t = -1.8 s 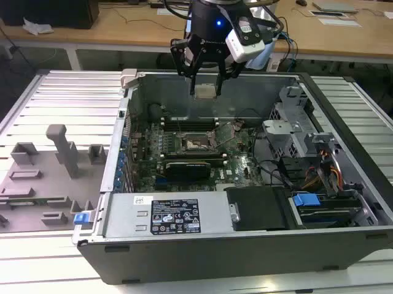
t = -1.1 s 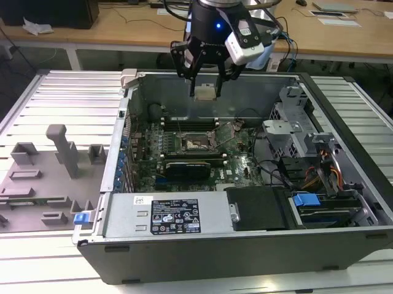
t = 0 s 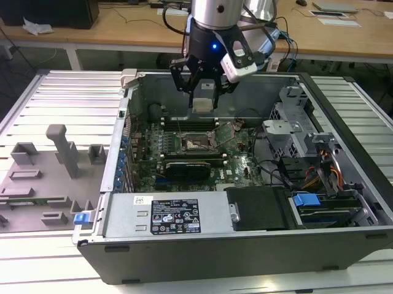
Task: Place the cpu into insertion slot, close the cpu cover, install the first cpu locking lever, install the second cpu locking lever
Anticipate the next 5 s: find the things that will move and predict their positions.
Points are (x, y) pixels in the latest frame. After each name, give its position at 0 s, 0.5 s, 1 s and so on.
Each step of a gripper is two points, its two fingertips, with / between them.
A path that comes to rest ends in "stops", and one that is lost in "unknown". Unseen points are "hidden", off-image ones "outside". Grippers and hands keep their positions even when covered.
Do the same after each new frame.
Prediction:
square silver CPU: (203, 105) (202, 109) (201, 113) (201, 117) (201, 120) (201, 121) (201, 123) (201, 124) (201, 125) (202, 127) (202, 129)
gripper: (213, 106)/(192, 106) (212, 109)/(192, 109) (211, 114)/(191, 113) (211, 119)/(192, 116) (212, 122)/(193, 118) (212, 125)/(194, 119) (212, 127)/(196, 120) (212, 129)/(197, 121) (212, 131)/(198, 122) (212, 133)/(199, 123) (212, 135)/(201, 124)

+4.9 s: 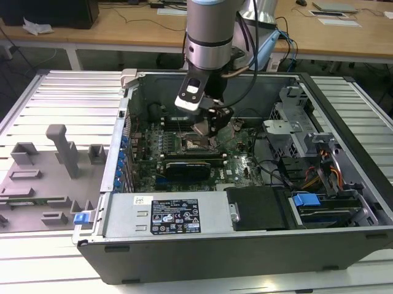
square silver CPU: (202, 129) (202, 130) (203, 131) (203, 132) (204, 133) (204, 133) (203, 134) (202, 134) (201, 135) stops
gripper: (212, 135)/(200, 124) (211, 137)/(202, 125) (211, 138)/(203, 126) (210, 140)/(204, 127) (209, 141)/(206, 128) (208, 142)/(206, 129) (207, 142)/(205, 129) (205, 143)/(203, 130) (204, 143)/(202, 130) (202, 143)/(200, 130) (200, 144)/(199, 131)

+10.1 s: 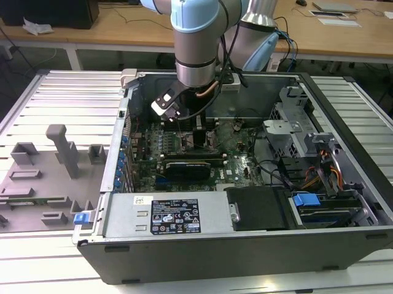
gripper: (199, 148)/(197, 133) (199, 148)/(197, 133) (199, 146)/(198, 136) (198, 142)/(198, 140) (198, 141)/(198, 141) (197, 141)/(197, 141) (197, 142)/(197, 142) (198, 142)/(198, 142) (198, 141)/(198, 140) (198, 138)/(198, 138) (199, 133)/(199, 132)

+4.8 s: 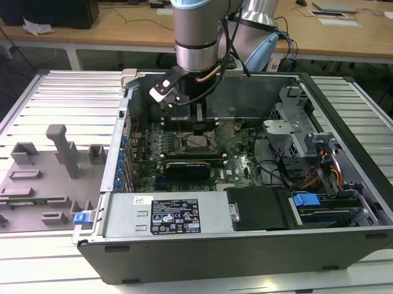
gripper: (199, 136)/(199, 136) (199, 130)/(199, 130) (199, 129)/(199, 129) (196, 128)/(196, 128) (200, 128)/(200, 128) (200, 127)/(200, 127) (200, 127)/(200, 127) (200, 127)/(200, 127) (200, 127)/(200, 127) (200, 125)/(200, 124) (208, 125)/(208, 125)

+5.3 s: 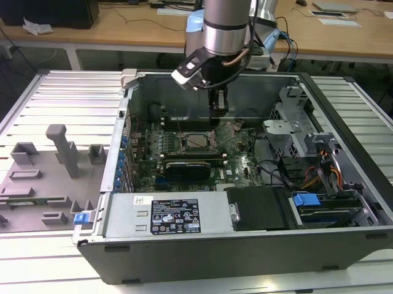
gripper: (214, 125)/(214, 125) (224, 125)/(224, 125) (234, 125)/(234, 125) (239, 125)/(239, 125) (241, 127)/(241, 127) (243, 129)/(243, 129) (242, 130)/(242, 130) (241, 130)/(241, 130) (240, 130)/(240, 130) (235, 129)/(235, 129) (234, 129)/(234, 129)

